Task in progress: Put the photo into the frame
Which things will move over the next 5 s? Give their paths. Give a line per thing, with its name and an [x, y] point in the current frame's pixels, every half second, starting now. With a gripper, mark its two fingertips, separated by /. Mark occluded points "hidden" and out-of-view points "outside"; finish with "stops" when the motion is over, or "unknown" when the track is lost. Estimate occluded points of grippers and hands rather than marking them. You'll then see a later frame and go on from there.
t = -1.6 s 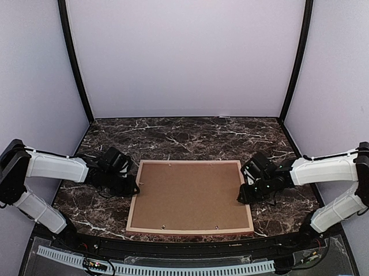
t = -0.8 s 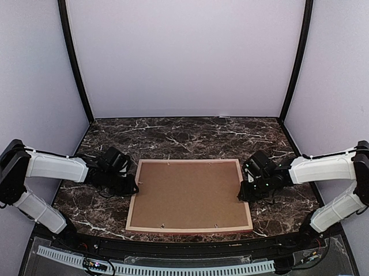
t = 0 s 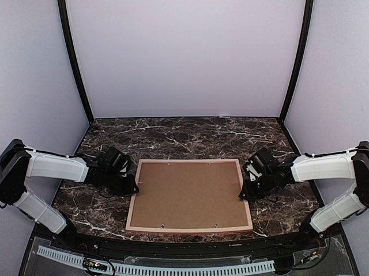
pink picture frame with photo: [189, 191] [189, 191] [189, 191] [189, 189] [189, 179] [188, 177] [187, 175] [186, 171] [182, 174] [179, 176] [177, 171]
robot's left gripper: [134, 192]/[139, 191] [132, 191]/[139, 191] [133, 192]/[140, 191] [134, 192]/[140, 191] [136, 181]/[142, 181] [134, 170]/[150, 171] [140, 165]/[156, 168] [175, 183]/[188, 200] [184, 191]/[192, 214] [175, 194]/[180, 212] [173, 193]/[175, 201]
robot's right gripper: [240, 197]/[245, 197] [236, 196]/[247, 195] [240, 200]/[252, 200] [240, 205]/[248, 205] [240, 191]/[245, 191] [236, 188]/[248, 188] [242, 193]/[247, 193] [241, 185]/[244, 185] [241, 181]/[244, 181] [240, 184]/[243, 184] [234, 176]/[242, 176]

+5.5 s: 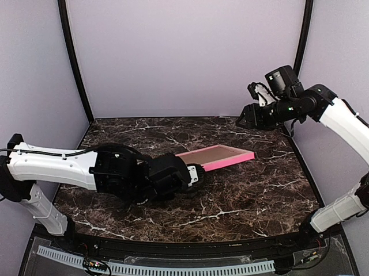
pink picture frame with photo: [175, 162] [168, 148] [161, 135] [160, 139] [162, 152] [165, 164] [178, 174] [188, 176] [194, 177] stops
robot's left gripper: [170, 170]/[171, 177] [162, 141]/[165, 147] [144, 104]/[148, 107] [133, 121]/[137, 118] [127, 148]/[130, 144] [129, 171]/[134, 162] [148, 197]/[157, 189] [169, 208]/[182, 199] [168, 203]/[181, 194] [148, 176]/[164, 173] [135, 152]/[152, 148]
robot's right gripper: [236, 124]/[249, 125] [241, 103]/[258, 105] [246, 100]/[265, 102] [244, 115]/[262, 116] [236, 134]/[253, 135] [228, 149]/[245, 150] [225, 159]/[241, 160] [226, 162]/[242, 162] [228, 167]/[245, 167] [236, 182]/[253, 183] [233, 189]/[249, 192]

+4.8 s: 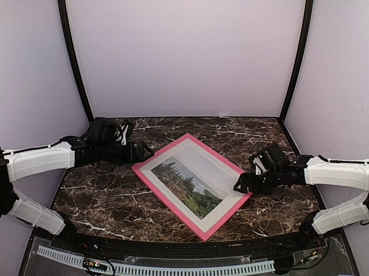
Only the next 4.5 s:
robot's left gripper: [135, 157]/[153, 153] [139, 153]/[155, 150] [147, 157]/[163, 155] [140, 166]/[153, 163] [131, 189]/[145, 186] [114, 166]/[133, 164] [92, 140]/[114, 138] [73, 137]/[97, 137] [76, 139]/[98, 141] [77, 140]/[99, 142]
robot's right gripper: [234, 188]/[251, 191] [234, 192]/[250, 195] [238, 199]/[255, 203] [229, 189]/[247, 192] [221, 164]/[238, 166] [232, 140]/[254, 138] [246, 131]/[269, 129] [258, 138]/[281, 136] [265, 132]/[289, 131] [263, 135]/[286, 134]

